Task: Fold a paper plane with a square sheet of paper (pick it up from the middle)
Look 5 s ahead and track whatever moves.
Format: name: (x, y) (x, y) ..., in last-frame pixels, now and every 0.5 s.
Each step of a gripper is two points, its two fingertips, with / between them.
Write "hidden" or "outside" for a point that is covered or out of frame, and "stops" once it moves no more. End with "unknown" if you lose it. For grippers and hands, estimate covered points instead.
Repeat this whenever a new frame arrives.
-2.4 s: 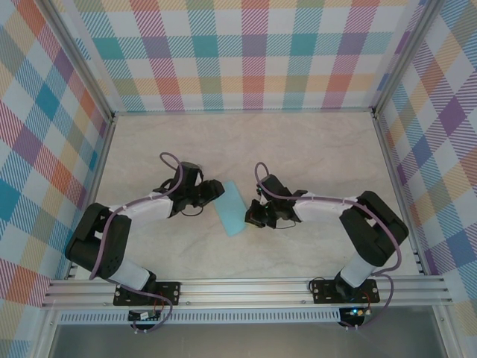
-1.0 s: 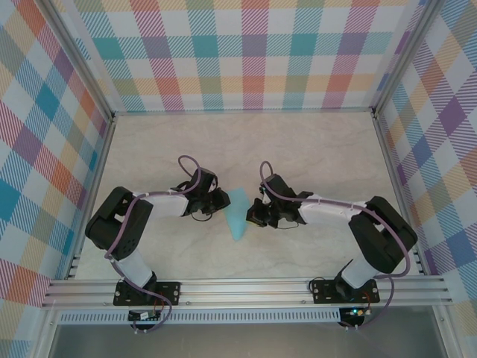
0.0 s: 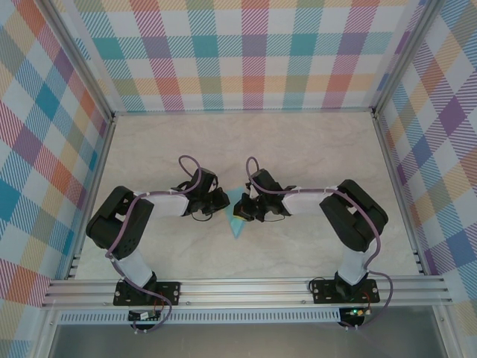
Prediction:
robot's left gripper: (226, 204)/(228, 203) (226, 204)/(228, 203) (227, 204)/(228, 203) (227, 204)/(229, 203) (227, 204)/(229, 203) (214, 192)/(217, 190) (216, 205)/(218, 204) (229, 218)/(229, 218) stops
robot's right gripper: (234, 215)/(234, 215) (234, 215)/(234, 215) (234, 216)/(236, 217) (234, 217)/(236, 218) (233, 217)/(236, 218) (229, 214)/(236, 217) (236, 217)/(236, 217) (236, 217)/(236, 217) (236, 217)/(236, 217) (238, 219)/(238, 219) (236, 224)/(236, 224)

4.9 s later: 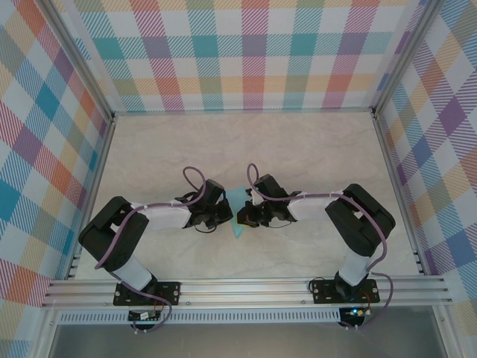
robot's left gripper: (230, 216)/(230, 216) (230, 216)/(230, 216) (230, 216)/(230, 216) (230, 216)/(230, 216) (230, 216)/(230, 216) (230, 216)/(230, 216) (230, 216)/(230, 216) (232, 221)/(233, 220) (238, 228)/(238, 228) stops
robot's right gripper: (236, 223)/(236, 223) (236, 230)/(236, 230) (236, 233)/(237, 233) (236, 236)/(236, 236) (236, 239)/(237, 239) (239, 223)/(240, 223) (241, 222)/(242, 222) (242, 222)/(243, 222) (241, 222)/(241, 222) (242, 216)/(242, 216) (247, 199)/(248, 199)

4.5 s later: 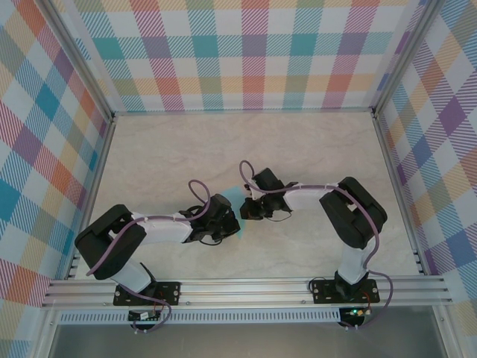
light blue paper sheet: (235, 209) (233, 209) (233, 209) (235, 210) (247, 207) (246, 207) (245, 207) (245, 207) (245, 207) (244, 207) (253, 205)
robot's left gripper: (237, 229)/(237, 229) (237, 228)/(237, 228) (230, 230)/(231, 230) (211, 229)/(220, 225) (217, 225)/(229, 221) (225, 215)/(236, 213) (222, 215)/(231, 214) stops
robot's right gripper: (241, 216)/(242, 217) (247, 199)/(248, 199) (244, 189)/(246, 189) (232, 193)/(234, 193) (253, 198)/(261, 199) (259, 201)/(275, 205) (251, 206)/(265, 214) (251, 209)/(262, 219) (248, 210)/(256, 217) (249, 212)/(251, 215) (259, 213)/(259, 213)

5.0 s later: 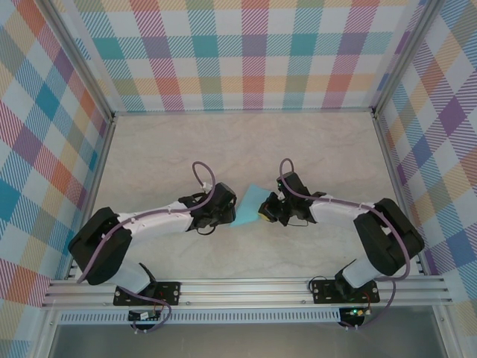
robot's left gripper: (219, 214)/(230, 213) (215, 207)/(228, 205) (211, 210)/(228, 209) (234, 215)/(247, 224) (240, 214)/(246, 221) (244, 216)/(244, 217) stops
robot's right gripper: (259, 213)/(259, 214) (264, 206)/(264, 206) (257, 207)/(257, 207) (255, 205)/(255, 205) (255, 206)/(255, 206) (254, 203)/(257, 207) (262, 198)/(272, 205) (258, 207)/(265, 211) (252, 208)/(258, 211) stops

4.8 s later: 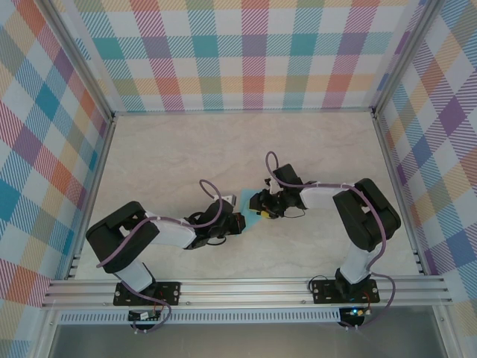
robot's left gripper: (244, 221)/(244, 221) (243, 220)/(243, 220) (243, 220)/(243, 220) (241, 220)/(244, 219) (234, 217)/(240, 216) (231, 214)/(237, 212) (232, 213)/(236, 212) (236, 216)/(238, 216) (239, 219)/(240, 218) stops

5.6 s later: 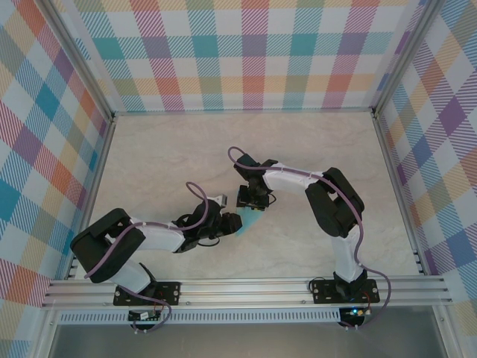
robot's left gripper: (237, 222)/(241, 221) (237, 224)/(241, 223) (233, 218)/(239, 217) (230, 216)/(235, 214) (239, 221)/(241, 220) (242, 221)/(244, 220) (241, 224)/(244, 223) (241, 225)/(243, 224) (243, 225)/(246, 224) (242, 230)/(246, 229) (240, 232)/(243, 231)

